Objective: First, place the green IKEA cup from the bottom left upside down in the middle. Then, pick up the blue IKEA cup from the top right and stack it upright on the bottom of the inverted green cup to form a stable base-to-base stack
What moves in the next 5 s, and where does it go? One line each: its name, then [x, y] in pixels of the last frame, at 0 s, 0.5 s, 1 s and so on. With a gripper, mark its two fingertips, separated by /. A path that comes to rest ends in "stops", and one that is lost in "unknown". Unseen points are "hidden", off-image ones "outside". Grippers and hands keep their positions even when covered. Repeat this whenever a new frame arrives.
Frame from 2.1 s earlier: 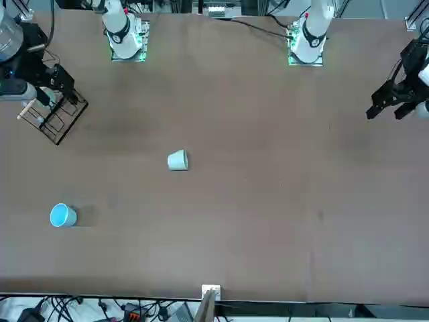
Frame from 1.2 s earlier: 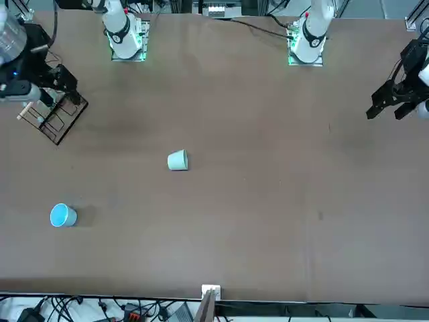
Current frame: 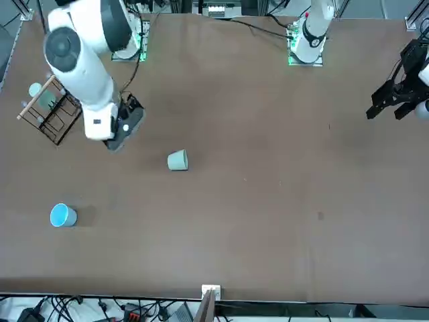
left gripper: [118, 140]/[138, 123] [133, 166]/[147, 143] [151, 176]/[158, 150] [162, 175]/[166, 148] [165, 176]/[169, 149] [169, 177]/[173, 150] [173, 178]/[176, 150] [175, 176]/[176, 150] [176, 173]/[176, 149] stops

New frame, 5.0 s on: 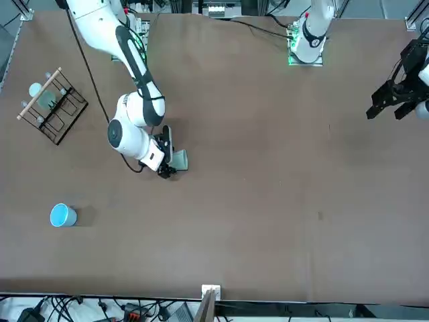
green cup: [178, 160] [178, 160] [178, 160] [178, 160] [179, 160] [176, 160] [159, 163] [143, 165] [124, 158] [106, 151] [109, 149]
left gripper: [177, 171]/[176, 152] [177, 170]/[176, 152] [177, 171]/[177, 152] [178, 171]/[177, 151] [179, 171]/[178, 151] [175, 171]/[174, 151] [158, 174]/[156, 153] [141, 178]/[139, 154] [122, 170]/[123, 147] [104, 163]/[107, 139] [106, 160]/[115, 140]

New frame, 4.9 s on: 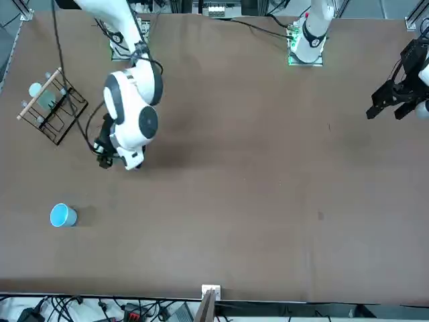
green cup: [107, 149] [112, 147] [116, 141] hidden hidden hidden hidden hidden hidden hidden hidden
left gripper: [105, 160]/[111, 138] [109, 155]/[120, 139] [110, 148]/[123, 136] [109, 146]/[125, 139] [110, 150]/[127, 147] [110, 157]/[128, 156] [110, 159]/[128, 159] [109, 160]/[130, 160] [107, 162]/[133, 163] [104, 163]/[129, 166] [90, 160]/[116, 165]

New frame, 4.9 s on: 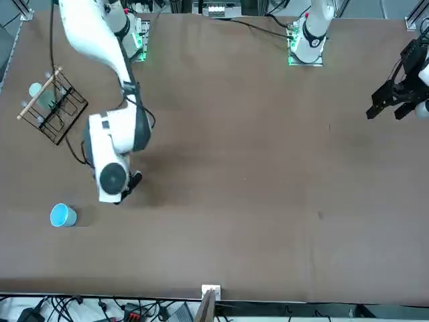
blue cup: [63, 215] [63, 215] [63, 215] [63, 215] [63, 215] [63, 215] [63, 218] [63, 221] [59, 219] [59, 205] [67, 185]
left gripper: [95, 160]/[120, 165] [76, 163]/[103, 163] [60, 185]/[81, 179] [55, 203]/[71, 195] [58, 209]/[71, 201] [63, 215]/[74, 204] [64, 215]/[72, 207] [65, 216]/[70, 210] [60, 212]/[65, 207] [60, 198]/[66, 192] [68, 178]/[75, 171]

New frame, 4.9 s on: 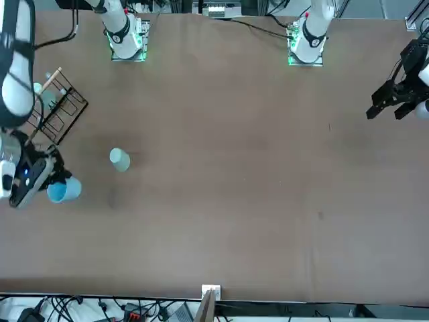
blue cup: [64, 190] [77, 172] [87, 160] [96, 156] [102, 153] [104, 150] [106, 150] stops
left gripper: [65, 182]/[71, 176] [78, 165]/[85, 158] [89, 153]/[96, 147] [98, 150]/[105, 144] [105, 147]/[111, 142] [107, 144]/[113, 140] [109, 144]/[115, 140] stops

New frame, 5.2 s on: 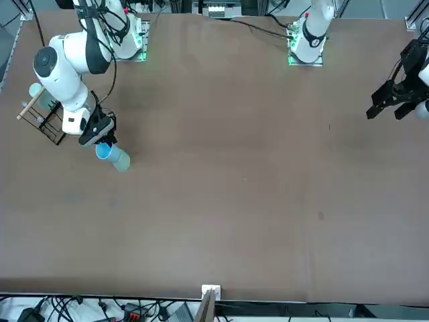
left gripper: [111, 147]/[117, 142] [111, 147]/[117, 142] [109, 147]/[118, 140] [107, 148]/[119, 138] [105, 149]/[121, 135] [102, 149]/[120, 134] [101, 148]/[119, 133] [89, 142]/[110, 127] [73, 135]/[97, 120] [58, 126]/[84, 113] [41, 121]/[69, 113]

